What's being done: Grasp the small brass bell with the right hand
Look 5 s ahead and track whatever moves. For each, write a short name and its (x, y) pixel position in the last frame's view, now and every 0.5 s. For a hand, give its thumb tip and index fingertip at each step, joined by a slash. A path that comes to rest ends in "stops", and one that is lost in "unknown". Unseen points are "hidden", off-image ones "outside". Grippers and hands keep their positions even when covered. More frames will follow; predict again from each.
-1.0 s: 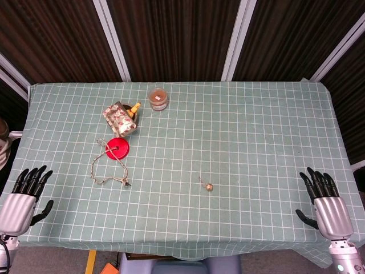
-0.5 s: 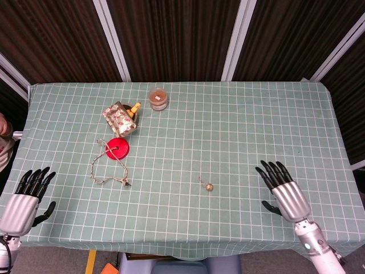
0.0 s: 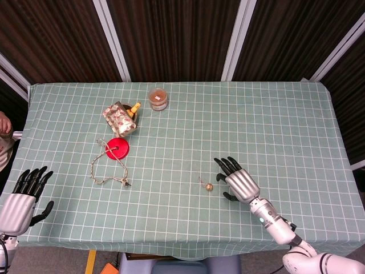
right robot hand: (224, 194)/(218, 180) (216, 190)/(211, 182) (210, 189)/(208, 184) (210, 188)/(208, 184) (210, 188)/(208, 184) (207, 186)/(205, 183) (210, 182)/(209, 179) (215, 183)/(214, 179) (212, 188)/(210, 184) (252, 194)/(255, 178) (292, 199)/(300, 172)

